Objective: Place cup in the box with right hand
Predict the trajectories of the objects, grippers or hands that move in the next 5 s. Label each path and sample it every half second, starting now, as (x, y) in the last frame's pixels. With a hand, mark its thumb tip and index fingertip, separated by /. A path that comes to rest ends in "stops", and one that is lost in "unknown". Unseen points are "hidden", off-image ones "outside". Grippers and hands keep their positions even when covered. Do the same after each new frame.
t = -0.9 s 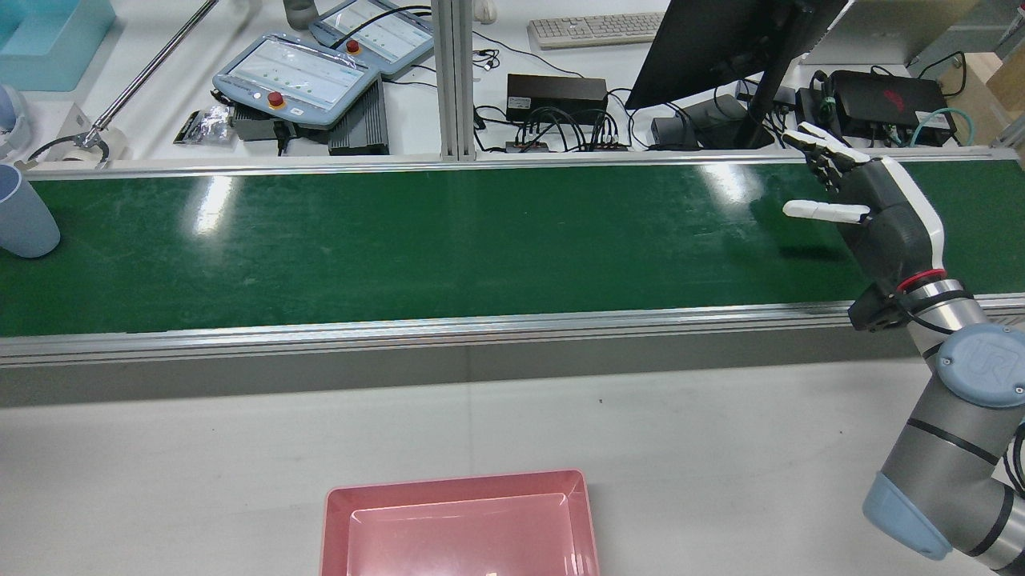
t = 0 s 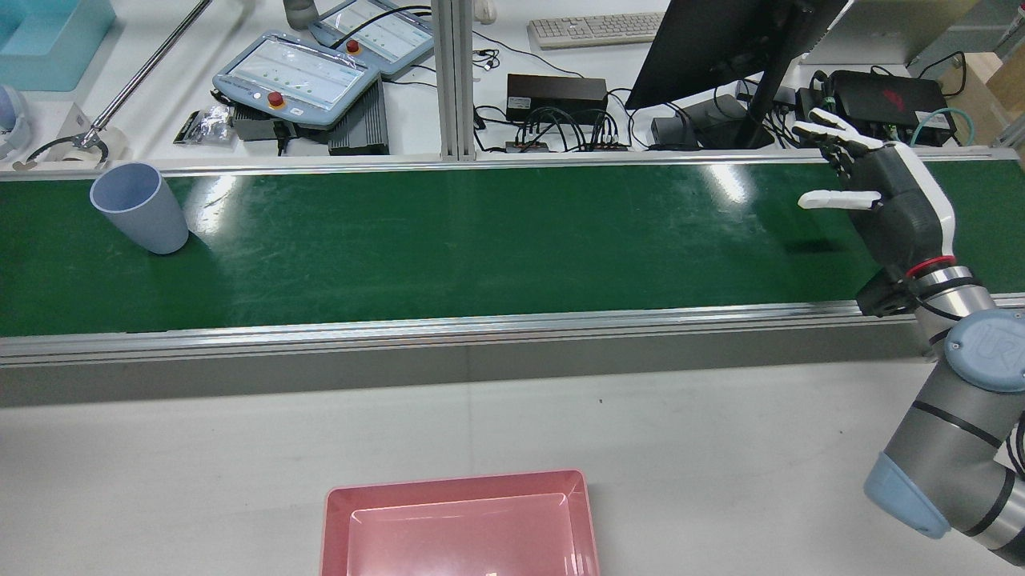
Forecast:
light blue plastic cup: (143, 206) (219, 204) (295, 202) (369, 201) (447, 198) (523, 197) (598, 195) (669, 193) (737, 189) (790, 176) (795, 156)
right five-fingered robot hand: (802, 202)/(799, 126) (774, 188)/(771, 115) (746, 174)/(743, 104) (736, 194)/(732, 121) (739, 207)/(737, 137) (741, 213)/(738, 145) (736, 221)/(733, 153) (728, 226)/(727, 160) (730, 215)/(733, 160) (763, 190)/(769, 147) (759, 171)/(755, 125)

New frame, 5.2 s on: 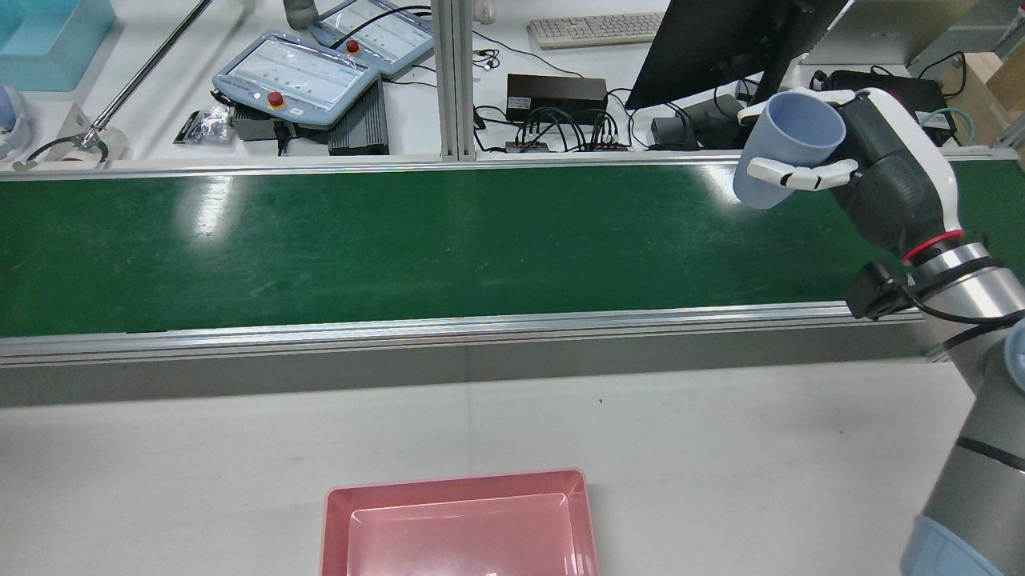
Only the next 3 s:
light blue plastic cup: (788, 149) (632, 321) (530, 453) (494, 515) (551, 574) hidden hidden
right five-fingered robot hand: (751, 166)/(741, 115) (591, 372)/(578, 299) (501, 506)/(487, 412) (484, 567)/(459, 405) (534, 500)/(500, 342) (724, 288)/(684, 182) (934, 158)/(891, 82)

